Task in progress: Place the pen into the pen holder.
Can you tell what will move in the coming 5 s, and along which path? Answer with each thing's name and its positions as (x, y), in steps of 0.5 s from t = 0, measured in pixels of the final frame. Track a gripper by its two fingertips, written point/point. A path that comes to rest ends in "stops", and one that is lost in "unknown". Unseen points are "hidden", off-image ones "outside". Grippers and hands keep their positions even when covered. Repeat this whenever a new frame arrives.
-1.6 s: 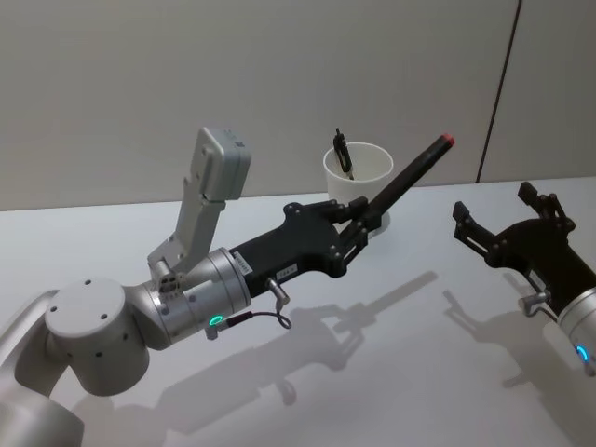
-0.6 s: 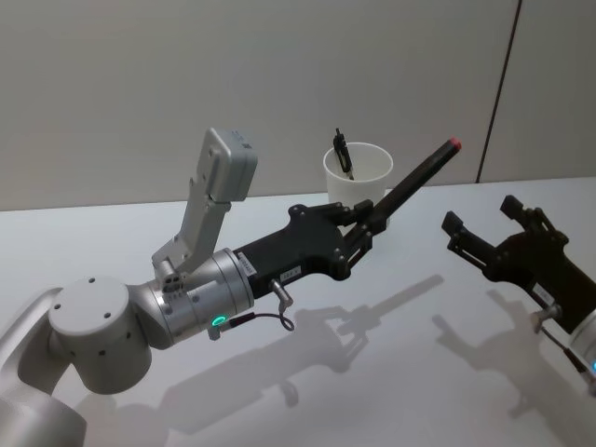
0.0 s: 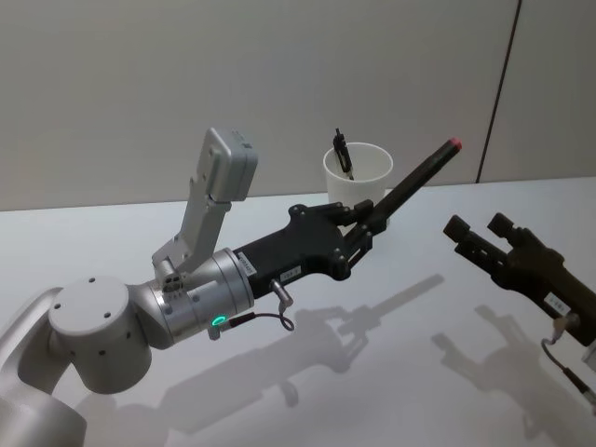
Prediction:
black marker with red ends: (403, 193) (403, 193) (403, 193) (403, 193) (403, 193) (403, 193) (403, 193) (403, 193) (405, 197) (408, 204) (416, 201)
robot's left gripper: (372, 213)/(381, 222) (372, 213)/(381, 222) (372, 213)/(381, 222) (372, 213)/(381, 221) (372, 213)/(381, 221) (372, 213)/(381, 221) (372, 213)/(381, 221) (372, 213)/(381, 221) (372, 213)/(381, 222) (371, 208)/(387, 224) (361, 198)/(399, 235)
robot's right gripper: (451, 222)/(495, 217) (447, 205)/(475, 215) (432, 185)/(451, 202) (433, 167)/(450, 187) (427, 159)/(445, 180) (414, 157)/(434, 178) (410, 152)/(430, 175) (413, 156)/(424, 169) (417, 161)/(422, 166) stops

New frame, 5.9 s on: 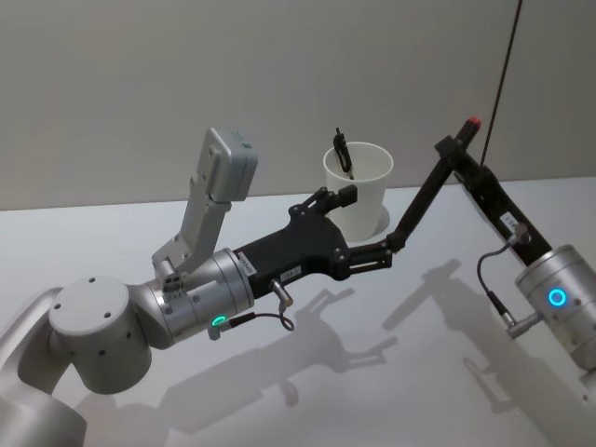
black marker with red ends: (434, 184) (451, 161) (453, 131) (445, 114) (437, 96) (426, 92) (412, 98) (382, 164) (366, 189) stops
robot's right gripper: (447, 141)/(450, 148) (466, 117)/(470, 124) (468, 90)/(472, 97) (461, 66)/(465, 73) (451, 50)/(456, 56) (441, 51)/(447, 57) (421, 59)/(428, 63) (399, 61)/(417, 68) (387, 60)/(420, 73) (385, 61)/(420, 74) (396, 61)/(431, 72)

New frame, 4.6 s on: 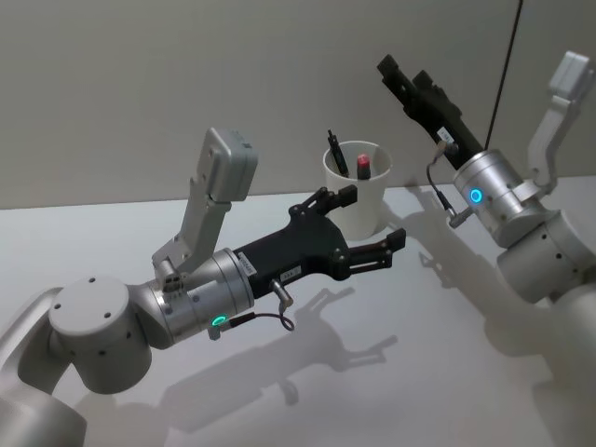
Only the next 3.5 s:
robot's left gripper: (357, 196)/(402, 239) (357, 196)/(402, 239) (356, 196)/(401, 238) (330, 187)/(379, 226) (295, 174)/(349, 209) (259, 161)/(317, 193) (247, 157)/(307, 188) (247, 157)/(307, 187)
robot's right gripper: (386, 61)/(420, 74) (400, 61)/(437, 71) (413, 67)/(452, 74) (418, 105)/(463, 106) (430, 150)/(482, 142) (446, 186)/(504, 172) (458, 206)/(521, 186) (458, 207)/(521, 187)

